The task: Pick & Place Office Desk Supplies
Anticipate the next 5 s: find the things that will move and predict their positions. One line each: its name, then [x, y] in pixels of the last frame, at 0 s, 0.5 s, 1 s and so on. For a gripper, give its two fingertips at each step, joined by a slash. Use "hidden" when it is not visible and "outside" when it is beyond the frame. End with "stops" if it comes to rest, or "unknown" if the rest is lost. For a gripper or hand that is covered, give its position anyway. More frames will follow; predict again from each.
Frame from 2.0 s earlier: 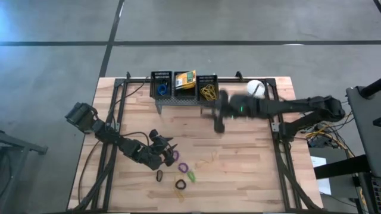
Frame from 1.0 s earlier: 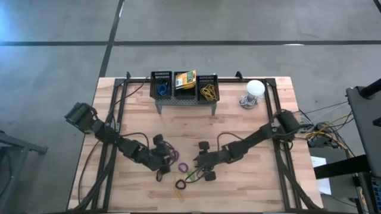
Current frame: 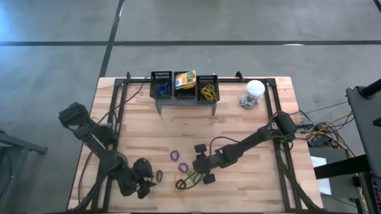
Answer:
narrow black hair tie: [160, 175] [162, 177] [166, 176] [183, 168] [193, 162] [194, 162] [207, 147] [211, 88] hidden [208, 90] [210, 89]
robot's left gripper: [154, 177]/[156, 184] [163, 177]/[164, 185] [167, 176]/[167, 177] [186, 169]/[186, 169] [193, 163]/[193, 164] [193, 163]/[193, 164] [181, 149]/[183, 158] [174, 130]/[178, 137] [174, 130]/[178, 136] [175, 133]/[179, 139] [175, 135]/[179, 141]
robot's right gripper: [194, 168]/[193, 164] [205, 155]/[206, 152] [221, 145]/[221, 143] [217, 149]/[218, 146] [199, 163]/[199, 157] [192, 162]/[192, 160] [205, 144]/[205, 144] [207, 89]/[208, 88] [203, 86]/[205, 81] [208, 90]/[210, 85] [209, 87]/[213, 79]

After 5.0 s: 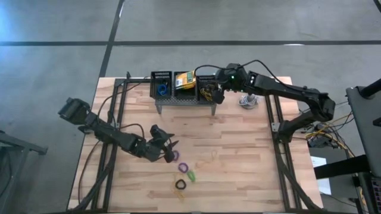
purple hair tie: [174, 156] [174, 156] [174, 156] [174, 156] hidden hidden hidden [160, 82] stops
yellow rubber band: [206, 160] [206, 160] [206, 160] [206, 160] [206, 160] [206, 160] [206, 160] [206, 160] [206, 160] [204, 160] [198, 107]
robot's left gripper: [175, 135]/[179, 141] [176, 141]/[179, 148] [172, 146]/[174, 153] [176, 152]/[176, 152] [173, 110]/[174, 111] [161, 74]/[164, 78] [176, 109]/[178, 116] [172, 150]/[173, 158] [181, 153]/[183, 161] stops
robot's right gripper: [209, 87]/[213, 79] [206, 103]/[209, 94] [207, 161]/[207, 150] [204, 155]/[206, 145] [203, 155]/[205, 145] [203, 155]/[205, 145] [203, 154]/[205, 144] [207, 167]/[205, 157] [207, 166]/[206, 158] [204, 160]/[204, 160] [196, 105]/[196, 105]

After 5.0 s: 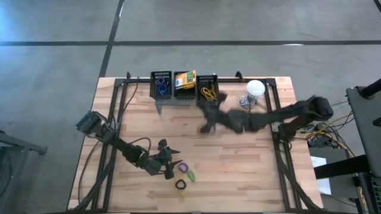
green hair tie: [191, 177] [191, 177] [191, 177] [191, 176] [190, 174] [184, 166] [191, 153] [193, 149] [192, 149] [192, 151] [192, 155]
yellow rubber band: [198, 107] [206, 92] stops
robot's left gripper: [180, 152]/[182, 160] [180, 152]/[182, 160] [180, 154]/[182, 162] [174, 151]/[176, 157] [174, 151]/[176, 157] [176, 150]/[178, 157] [185, 153]/[186, 161] [193, 152]/[191, 159] [196, 149]/[193, 156] [195, 144]/[194, 149] [190, 146]/[190, 146]
robot's right gripper: [196, 105]/[196, 105] [207, 83]/[208, 81] [197, 116]/[197, 111] [201, 172]/[201, 167] [190, 178]/[191, 171] [188, 165]/[188, 164] [192, 150]/[192, 150] [193, 148]/[193, 148] [193, 148]/[193, 148] [192, 149]/[193, 149] [197, 148]/[197, 148]

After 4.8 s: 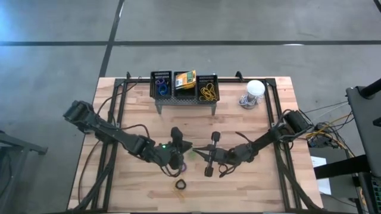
green hair tie: [192, 155] [192, 155] [194, 153] [186, 137] [167, 103] [163, 88] [165, 92] stops
robot's left gripper: [192, 143]/[192, 146] [188, 150]/[188, 153] [190, 150]/[190, 158] [193, 147]/[193, 148] [168, 109]/[169, 110] [163, 87]/[165, 89] [166, 94]/[169, 100] [166, 150]/[167, 157] [172, 159]/[173, 165] [174, 162]/[175, 168] [176, 162]/[176, 169]
robot's right gripper: [192, 149]/[193, 149] [208, 141]/[208, 140] [205, 139]/[205, 138] [205, 139]/[206, 138] [197, 136]/[197, 135] [185, 141]/[185, 140] [185, 142]/[185, 142] [180, 155]/[180, 155] [183, 170]/[183, 166] [185, 172]/[184, 167] [179, 165]/[179, 164]

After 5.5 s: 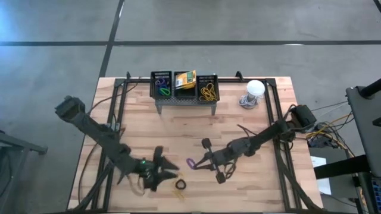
purple hair tie: [191, 163] [191, 164] [192, 164] [190, 152] [173, 105] [165, 84] stops
round black hair tie: [180, 184] [180, 184] [180, 184] [180, 184] [180, 184] [180, 184] [180, 184] [180, 184] [181, 183] [185, 179] [188, 175]
yellow rubber band: [179, 182] [179, 182] [179, 182] [179, 182] [179, 182] [179, 182] [179, 182] [179, 182] [179, 181] [181, 173] [185, 160]
yellow rubber band: [179, 193] [179, 193] [179, 193] [179, 193] [179, 193] [179, 193] [179, 193] [179, 193] [180, 191] [182, 181] [186, 166]
robot's left gripper: [179, 171]/[178, 177] [189, 162]/[186, 171] [192, 161]/[191, 165] [191, 156]/[191, 157] [169, 98]/[170, 99] [163, 80]/[164, 82] [160, 79]/[164, 85] [169, 144]/[169, 153] [160, 157]/[161, 165] stops
robot's right gripper: [193, 168]/[193, 167] [193, 168]/[193, 168] [193, 168]/[193, 168] [195, 155]/[195, 151] [198, 144]/[200, 139] [198, 144]/[199, 140] [197, 144]/[199, 140] [183, 167]/[183, 160] [177, 178]/[177, 171] [180, 168]/[180, 168] [182, 156]/[182, 156]

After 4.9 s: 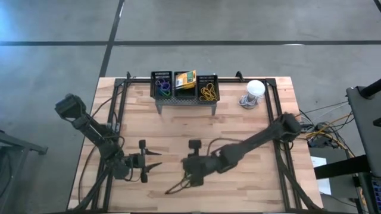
yellow rubber band: [183, 166] [193, 152] hidden hidden [198, 149] [192, 136] [196, 101] [196, 95] [196, 90] stops
yellow rubber band: [184, 174] [195, 156] hidden hidden [196, 152] [190, 149] stops
robot's right gripper: [181, 161]/[181, 161] [192, 146]/[192, 146] [204, 138]/[207, 134] [204, 144]/[205, 141] [204, 145]/[206, 142] [195, 132]/[195, 132] [200, 100]/[200, 100] [209, 77]/[209, 77] [207, 78]/[209, 76] [205, 98]/[208, 93] [194, 98]/[196, 91]

